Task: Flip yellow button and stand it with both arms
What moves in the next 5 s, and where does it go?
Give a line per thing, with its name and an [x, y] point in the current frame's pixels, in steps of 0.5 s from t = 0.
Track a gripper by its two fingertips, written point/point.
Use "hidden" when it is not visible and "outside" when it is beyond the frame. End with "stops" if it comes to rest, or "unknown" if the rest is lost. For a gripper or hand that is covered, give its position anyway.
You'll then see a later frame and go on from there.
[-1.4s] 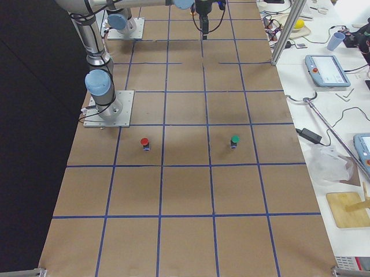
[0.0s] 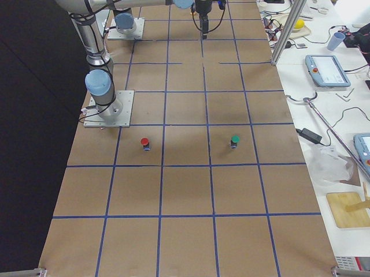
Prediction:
robot's left gripper: outside outside outside/[191, 0] [197, 3]/[192, 8] [197, 5]/[192, 10] [196, 6]/[192, 9] [196, 7]/[194, 9] [199, 3]/[198, 4] [196, 6]/[195, 4] [197, 8]/[196, 4] [199, 9]/[200, 3]
robot's right gripper: [202, 27]/[204, 38] [202, 28]/[204, 38] [202, 28]/[204, 38] [202, 27]/[204, 38] [202, 28]/[204, 38] [202, 28]/[204, 38] [202, 28]/[204, 39] [202, 28]/[204, 39] [202, 28]/[204, 39] [203, 28]/[205, 39] [212, 23]/[209, 39]

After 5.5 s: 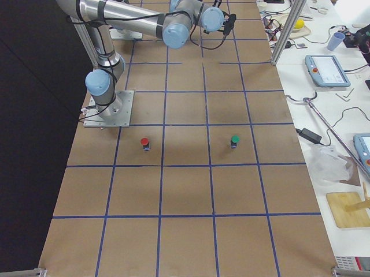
yellow push button: hidden [200, 6] hidden hidden hidden hidden hidden hidden hidden [188, 66] [188, 82]
robot's left gripper: [200, 8]/[201, 1] [199, 7]/outside [201, 6]/outside [202, 6]/outside [202, 5]/outside [201, 5]/outside [200, 6]/outside [201, 8]/outside [207, 7]/[208, 4] outside outside
robot's right gripper: [216, 6]/[209, 24] [217, 1]/[209, 19] [207, 2]/[199, 19] outside/[198, 16] [205, 1]/[200, 11] [204, 1]/[201, 9] [205, 1]/[202, 9] [216, 10]/[212, 19] [211, 31]/[210, 39] [192, 59]/[195, 65] [186, 81]/[192, 84]

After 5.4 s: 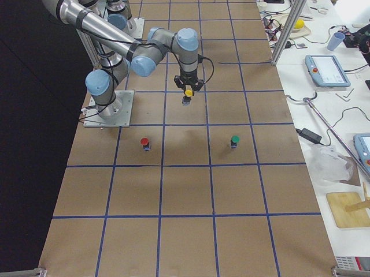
yellow push button: [187, 97] [194, 111] [200, 125] [193, 132] [187, 136] [185, 140] stops
robot's right gripper: [186, 94]/[194, 95] [193, 113]/[200, 112] [198, 124]/[204, 120] [189, 130]/[194, 126] [181, 133]/[186, 128] [181, 137]/[186, 132] [180, 140]/[188, 132] [179, 132]/[193, 123] [190, 99]/[207, 95] [201, 55]/[219, 56] [201, 34]/[217, 40]

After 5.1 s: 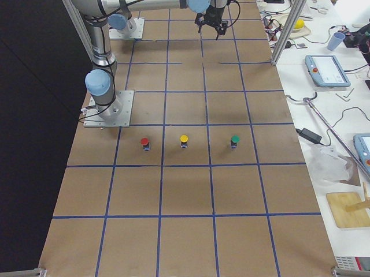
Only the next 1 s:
robot's right gripper: [200, 32]/[216, 39] [197, 27]/[209, 36] [202, 22]/[208, 33]

